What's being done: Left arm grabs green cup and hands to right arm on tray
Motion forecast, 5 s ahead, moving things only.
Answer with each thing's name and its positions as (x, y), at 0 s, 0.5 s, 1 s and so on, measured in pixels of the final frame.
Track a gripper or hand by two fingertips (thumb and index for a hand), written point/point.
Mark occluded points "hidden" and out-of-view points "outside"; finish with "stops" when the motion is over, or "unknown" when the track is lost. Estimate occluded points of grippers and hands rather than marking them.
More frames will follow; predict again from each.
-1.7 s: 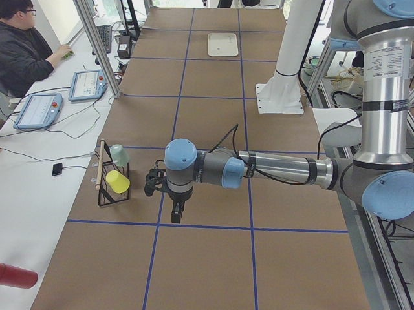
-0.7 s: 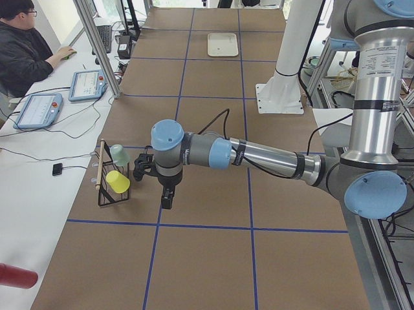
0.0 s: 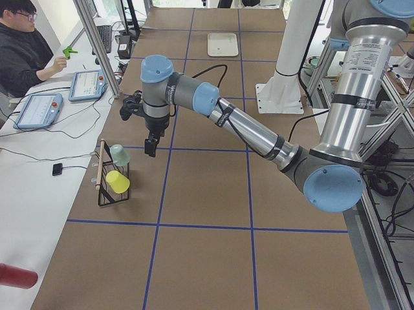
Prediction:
person's right hand: (65, 59)/(67, 59) (72, 63)/(75, 63) (78, 68)/(82, 66) (79, 68)/(84, 66) (78, 66)/(82, 64) (77, 64)/(81, 64) (77, 64)/(82, 65) (78, 63)/(83, 65) (77, 63)/(83, 65) stops
robot's left gripper: (153, 156)/(161, 137) (146, 146)/(152, 127) (141, 146)/(142, 129) (135, 143)/(133, 127) (133, 140)/(129, 127) (127, 150)/(124, 136) (122, 152)/(119, 139) (121, 156)/(118, 143) (119, 157)/(116, 144) stops

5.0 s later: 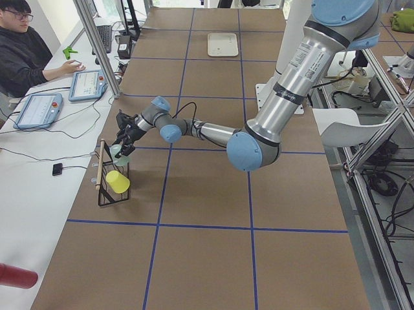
pale green cup: (120, 155) (116, 151) (113, 147) (108, 140) (102, 129) (112, 115) (124, 102) (142, 88) (158, 75) (169, 66) (181, 55)
robot's left gripper: (117, 158)/(114, 146) (115, 156)/(113, 147) (111, 150)/(110, 141) (103, 142)/(102, 132) (98, 131)/(98, 121) (105, 119)/(103, 107) (125, 108)/(121, 96) (142, 94)/(137, 82) (158, 83)/(152, 71) (171, 72)/(165, 61) (183, 61)/(178, 51)
robot's right gripper: (203, 7)/(201, 3) (203, 7)/(201, 3) (203, 7)/(201, 2) (202, 6)/(200, 2) (201, 6)/(199, 1) (200, 6)/(198, 1) (191, 3)/outside (184, 5)/(185, 2) (184, 5)/(184, 6) (184, 3)/(185, 8) (188, 4)/(189, 12)

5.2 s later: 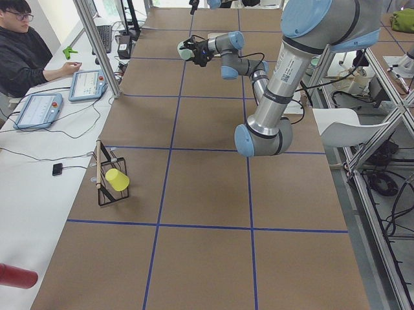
pale green cup: (185, 51) (190, 44) (195, 36) (199, 34) (202, 35) (205, 35) stops
robot's left gripper: (186, 60)/(180, 49) (192, 56)/(186, 46) (197, 47)/(191, 38) (202, 43)/(196, 35) (206, 45)/(199, 36) (206, 44)/(200, 35) stops
robot's right gripper: (191, 6)/(192, 15) (199, 13)/(200, 25) (202, 13)/(203, 26) (202, 11)/(203, 26) (202, 10)/(203, 26) (203, 12)/(204, 27) (204, 13)/(205, 28) (205, 15)/(206, 29) (205, 16)/(206, 30) (205, 17)/(206, 31) (206, 20)/(207, 32)

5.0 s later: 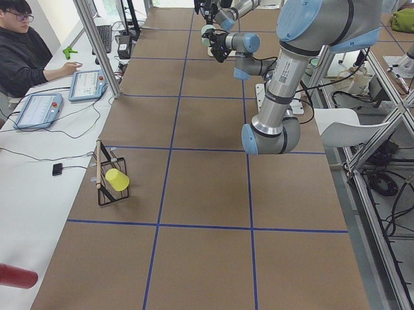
pale green cup: (208, 36) (208, 36) (208, 36) (207, 36) (206, 36) (206, 36) (204, 35) (193, 32) (182, 28) (182, 27) (189, 28)
person's right hand: (76, 63)/(83, 65) (76, 63)/(82, 64) (76, 63)/(81, 63) (76, 63)/(81, 63) (76, 63)/(82, 64) (76, 63)/(82, 63) (76, 63)/(82, 63) (76, 63)/(82, 63) (76, 62)/(82, 63) (71, 59)/(78, 59) (65, 55)/(71, 54)
robot's left gripper: (209, 45)/(203, 37) (209, 45)/(203, 37) (209, 45)/(203, 36) (209, 45)/(203, 36) (210, 47)/(203, 36) (211, 48)/(203, 36) (211, 48)/(203, 35) (210, 49)/(203, 35) (208, 51)/(205, 34) (202, 57)/(202, 40) (191, 64)/(192, 48)
robot's right gripper: (206, 20)/(207, 32) (206, 22)/(206, 31) (205, 26)/(206, 30) (205, 27)/(206, 30) (205, 29)/(205, 30) (206, 29)/(206, 30) (204, 30)/(204, 30) (192, 27)/(192, 27) (180, 26)/(180, 26) (178, 25)/(178, 25) (186, 28)/(186, 28)

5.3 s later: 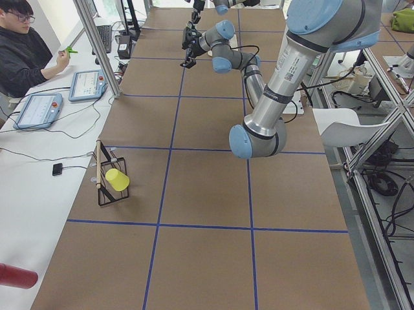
pale green cup: (193, 28) (201, 28) (209, 28) (214, 32) (218, 36) (220, 38) stops
person's right hand: (61, 53)/(67, 50) (62, 54)/(68, 51) (63, 55)/(69, 52) (65, 57)/(71, 53) (67, 58)/(72, 55) (69, 59)/(75, 56) (72, 60)/(78, 58) stops
robot's left gripper: (182, 66)/(183, 50) (171, 74)/(174, 59) (166, 91)/(170, 77) (164, 99)/(169, 85) (164, 99)/(168, 85) (164, 100)/(168, 85) (164, 100)/(168, 86) (164, 102)/(168, 87) (158, 122)/(166, 108) (151, 162)/(163, 147) (167, 207)/(180, 187)
robot's right gripper: (192, 30)/(192, 30) (201, 30)/(201, 29) (211, 30)/(211, 30) (217, 35)/(217, 35) (220, 39)/(219, 38) (221, 41)/(221, 41) (223, 42)/(219, 38) (224, 36)/(219, 30) (214, 25)/(210, 18) (204, 12)/(200, 6) (203, 5)/(200, 0)

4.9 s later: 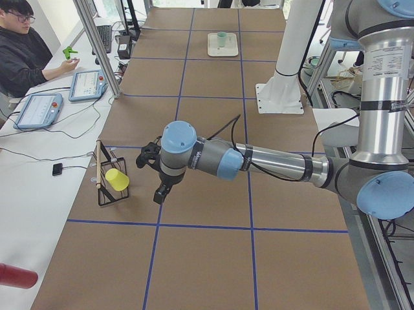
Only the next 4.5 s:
robot's left gripper: (161, 199)/(174, 179) (185, 228)/(195, 206) (188, 229)/(197, 207) (191, 224)/(199, 202) (194, 224)/(199, 201) (195, 224)/(200, 200) (195, 223)/(200, 199) stops

